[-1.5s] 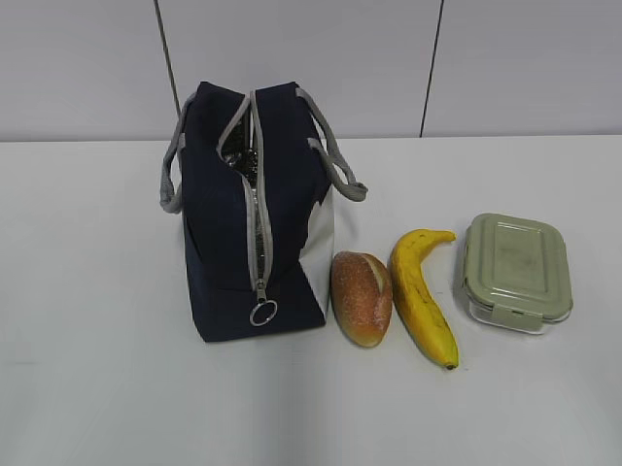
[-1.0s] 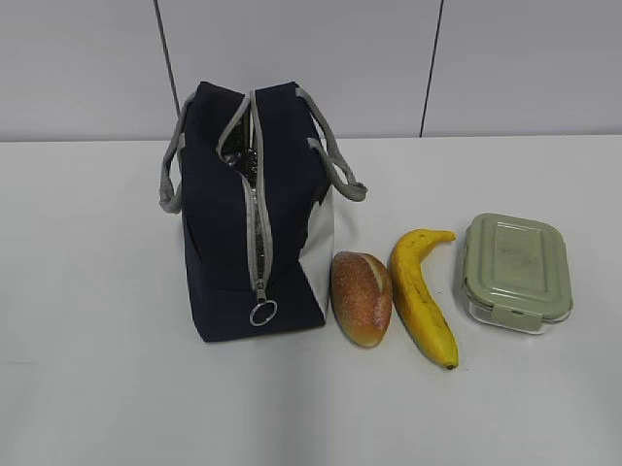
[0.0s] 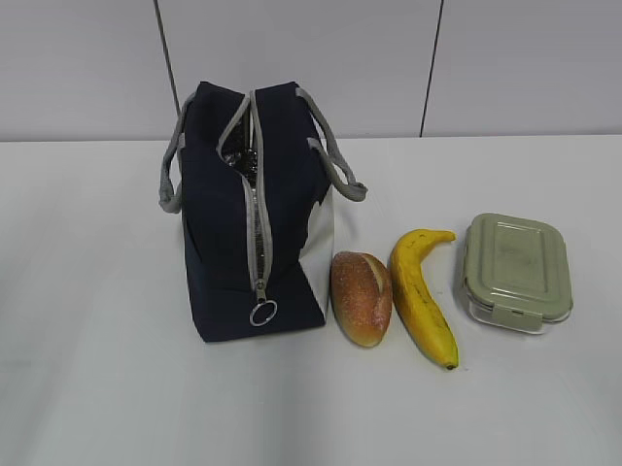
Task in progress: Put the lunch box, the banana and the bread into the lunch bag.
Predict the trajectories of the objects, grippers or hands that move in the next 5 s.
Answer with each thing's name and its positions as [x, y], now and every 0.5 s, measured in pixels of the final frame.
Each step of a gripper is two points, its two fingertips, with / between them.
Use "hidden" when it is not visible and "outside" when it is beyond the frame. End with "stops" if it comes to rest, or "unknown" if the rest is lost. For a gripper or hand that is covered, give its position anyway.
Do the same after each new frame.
robot's left gripper: outside outside [77, 104]/[104, 91] [155, 110]/[195, 94] [187, 142]/[205, 135] [192, 136]/[192, 136] [193, 134]/[194, 134] [192, 136]/[192, 136] stops
robot's right gripper: outside outside outside outside outside outside outside outside outside [619, 286]/outside [579, 259]/outside

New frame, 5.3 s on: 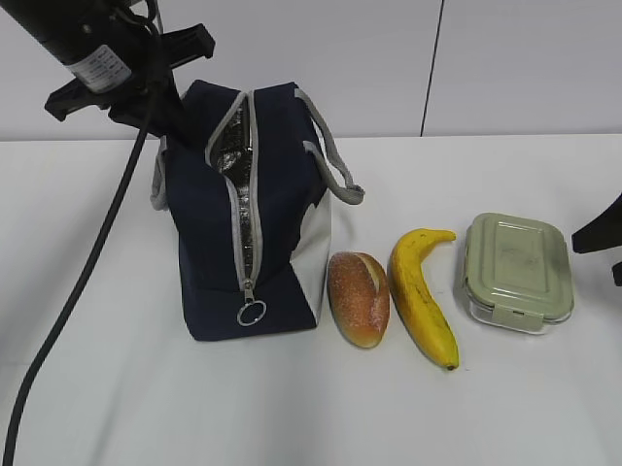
green-lidded lunch box: [517, 273] [517, 273] [517, 273] [517, 273] [513, 271] [505, 250] [477, 203] [419, 154] [347, 147] [275, 140] [277, 147]
robot's right gripper: [577, 244]/[611, 272] [568, 245]/[601, 274] [546, 256]/[577, 289] [533, 253]/[559, 286] [530, 260]/[546, 284] [526, 236]/[538, 258] [517, 206]/[526, 232] [440, 132]/[451, 157] [357, 61]/[372, 91] [294, 110]/[315, 137] [308, 140]/[331, 159]

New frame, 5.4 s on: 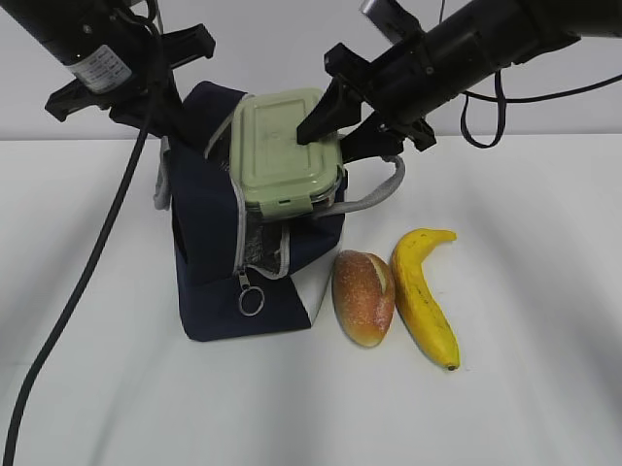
green-lidded lunch box: [286, 154] [273, 169] [257, 193] [252, 208] [255, 217] [256, 224] [256, 230] stops
robot's right gripper: [302, 137]/[327, 155] [281, 151]/[307, 167] [262, 182]/[291, 195] [260, 196]/[287, 210] [264, 214]/[291, 226] [261, 214]/[298, 230] [249, 158]/[287, 175] [248, 86]/[289, 108] [331, 43]/[380, 53] [391, 136]/[442, 135] [433, 251]/[486, 245]

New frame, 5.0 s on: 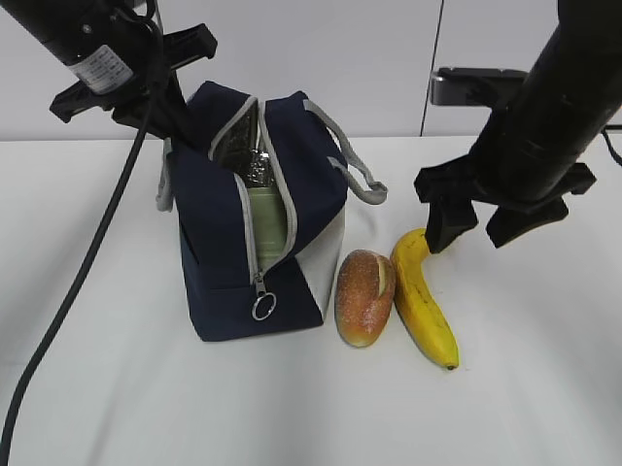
yellow banana: [420, 296] [420, 296] [420, 296] [420, 296] [420, 296] [428, 269] [443, 225] [457, 181] [407, 158] [306, 154] [257, 163]
robot's right gripper: [431, 242]/[484, 237] [426, 281]/[476, 276] [401, 310]/[447, 303] [397, 307]/[440, 300] [404, 305]/[435, 300] [401, 313]/[431, 307] [406, 322]/[432, 317] [458, 233]/[487, 223] [354, 177]/[377, 174] [261, 161]/[278, 167] [239, 175]/[255, 187]

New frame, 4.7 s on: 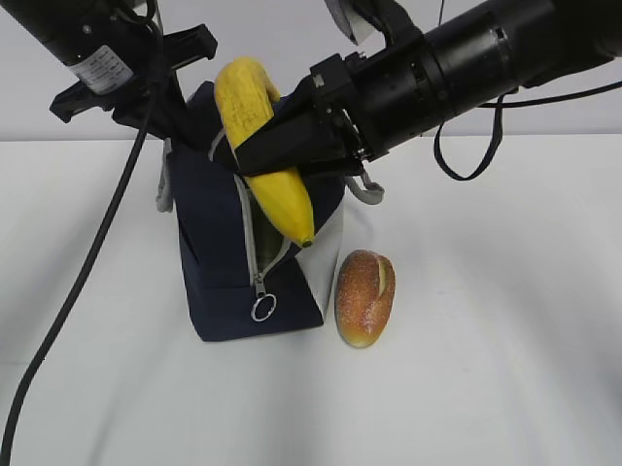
green-lidded lunch box: [255, 234] [255, 234] [255, 234] [255, 234] [260, 233] [269, 234] [270, 234] [270, 234] [267, 234] stops
yellow banana: [261, 151] [253, 171] [246, 182] [238, 180] [236, 161] [253, 178] [261, 176] [254, 187] [250, 195] stops
robot's right gripper: [245, 163]/[262, 173] [236, 175]/[253, 188] [227, 190]/[243, 203] [218, 182]/[235, 196] [212, 161]/[230, 179] [234, 179]/[254, 193] [244, 177]/[265, 189] [236, 174]/[272, 195] [219, 133]/[259, 161] [299, 123]/[346, 136] [361, 176]/[412, 180]

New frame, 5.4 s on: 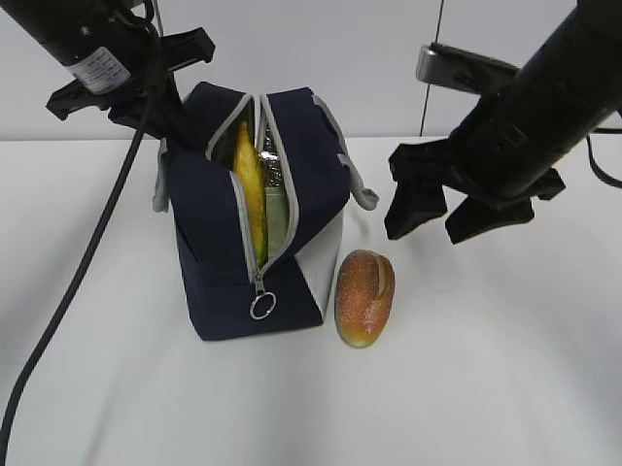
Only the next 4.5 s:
brown bread roll: [364, 298] [364, 298] [364, 298] [360, 296] [360, 299] [371, 230] [384, 148] [347, 143] [301, 152] [255, 161]
robot's right gripper: [390, 233]/[442, 236] [386, 273]/[438, 279] [350, 283]/[406, 297] [334, 282]/[385, 298] [342, 287]/[374, 297] [392, 258]/[425, 262] [399, 158]/[430, 169] [315, 59]/[338, 84] [246, 117]/[270, 137] [235, 138]/[272, 165]

